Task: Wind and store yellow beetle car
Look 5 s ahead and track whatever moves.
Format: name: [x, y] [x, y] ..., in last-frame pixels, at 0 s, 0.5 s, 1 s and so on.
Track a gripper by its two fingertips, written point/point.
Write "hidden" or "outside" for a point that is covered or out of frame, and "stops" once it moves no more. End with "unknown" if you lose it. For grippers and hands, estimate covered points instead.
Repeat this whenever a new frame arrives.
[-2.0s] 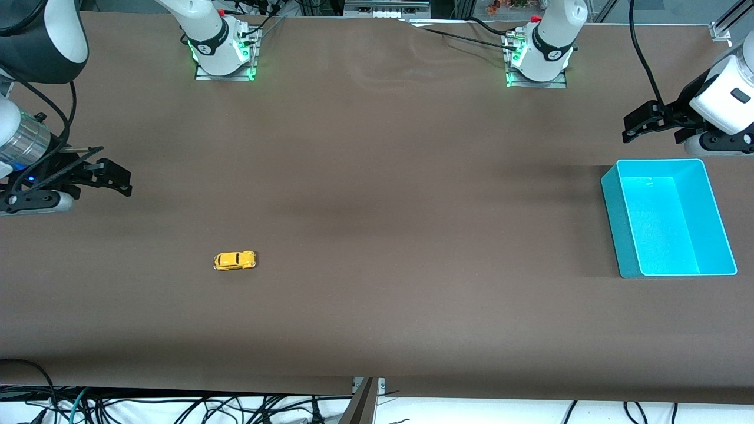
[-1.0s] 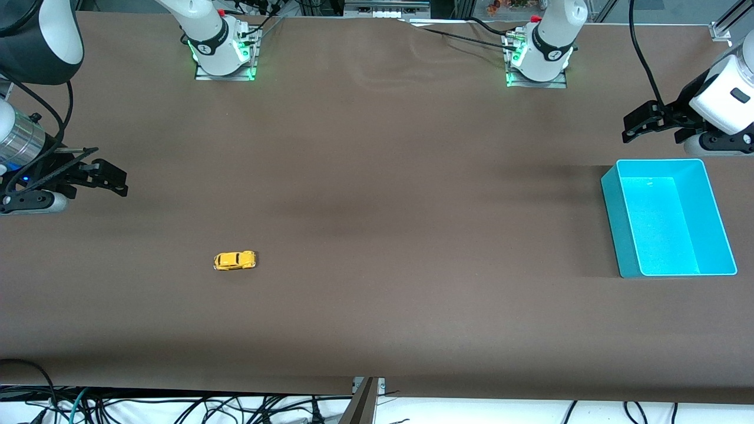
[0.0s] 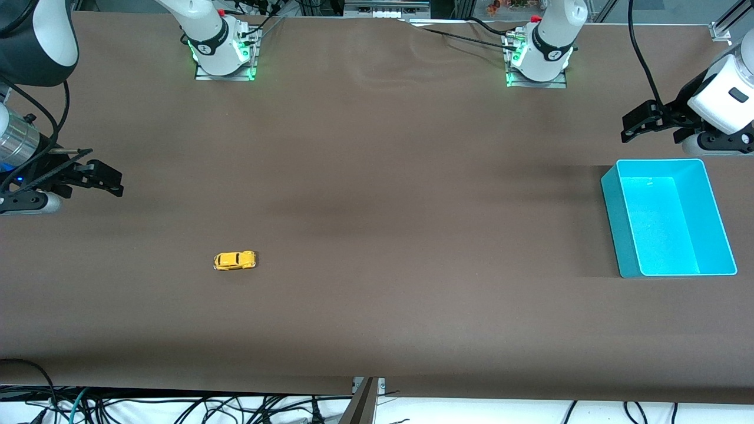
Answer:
robot's right gripper: [72, 193]/[119, 192] [108, 187]/[151, 184] [152, 206]/[189, 192] [184, 227]/[211, 204] [199, 252]/[214, 221] [214, 269]/[220, 237] [226, 272]/[229, 241] [227, 275]/[228, 244] [230, 272]/[230, 250] [231, 268]/[231, 255] [222, 268]/[223, 255]

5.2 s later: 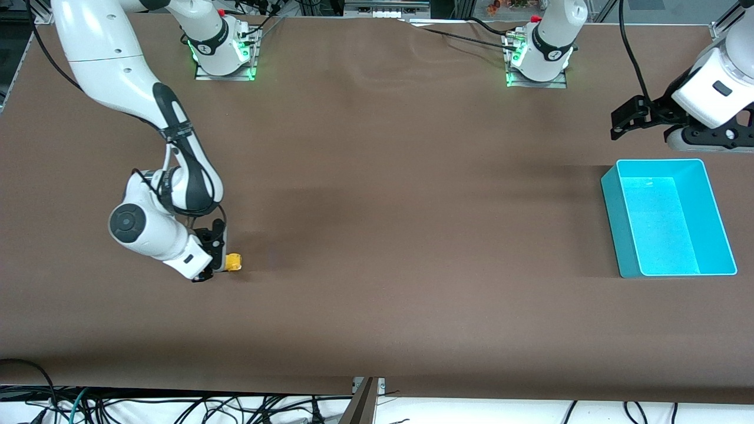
yellow beetle toy car: [222, 263] [214, 262] [207, 262] [199, 261] [335, 250] [499, 238] [590, 231] stops
robot's left gripper: [615, 134]/[663, 136] [627, 137]/[675, 137] [622, 136]/[670, 137] [622, 136]/[670, 137] [622, 136]/[670, 137] [622, 136]/[670, 137] [623, 137]/[671, 138] [623, 137]/[672, 138] [631, 142]/[679, 141] [637, 152]/[684, 151] [604, 175]/[644, 174]
robot's right gripper: [215, 269]/[216, 256] [184, 270]/[185, 257] [170, 270]/[171, 257] [172, 281]/[173, 253] [146, 287]/[155, 251] [105, 269]/[135, 235] [87, 244]/[126, 217] [41, 244]/[88, 216] [28, 231]/[78, 210] [52, 186]/[98, 177] [61, 163]/[108, 156]

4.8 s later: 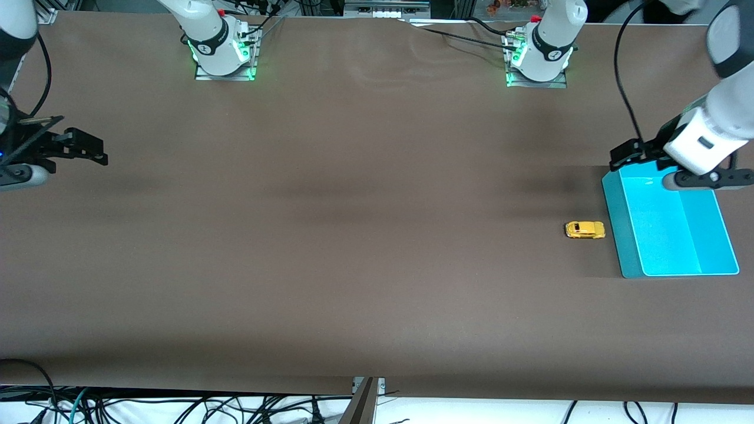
yellow beetle toy car: [584, 230] [584, 230] [584, 230] [584, 230] [584, 230] [586, 236] [593, 238] [619, 227] [654, 210] [652, 214] [648, 214]
robot's left gripper: [614, 166]/[656, 165] [583, 188]/[619, 188] [571, 199]/[602, 214] [580, 207]/[596, 235] [581, 221]/[588, 251] [582, 226]/[588, 249] [589, 236]/[594, 251] [612, 218]/[619, 234] [650, 203]/[658, 218] [647, 208]/[653, 222] [646, 207]/[652, 221]
robot's right gripper: [57, 168]/[104, 161] [66, 159]/[113, 152] stops

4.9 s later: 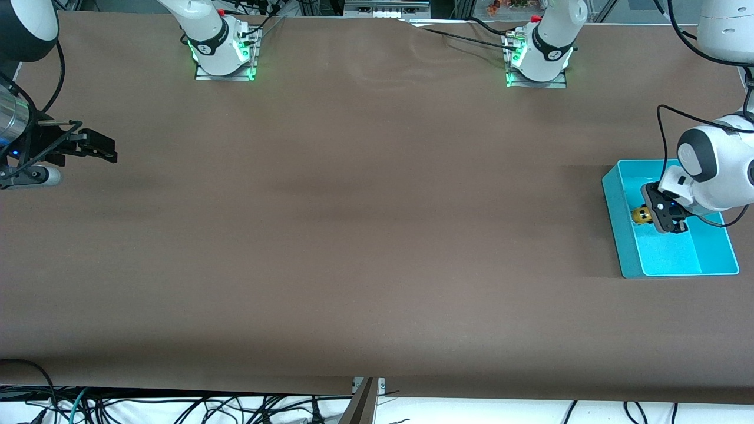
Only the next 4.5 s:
robot's left gripper: [646, 207]/[652, 221] [639, 199]/[650, 218] [639, 197]/[658, 223] [683, 183]/[716, 212] [681, 154]/[718, 186] [688, 124]/[736, 150] [657, 119]/[705, 126] [627, 113]/[677, 108] [644, 122]/[692, 114] [650, 124]/[697, 115]

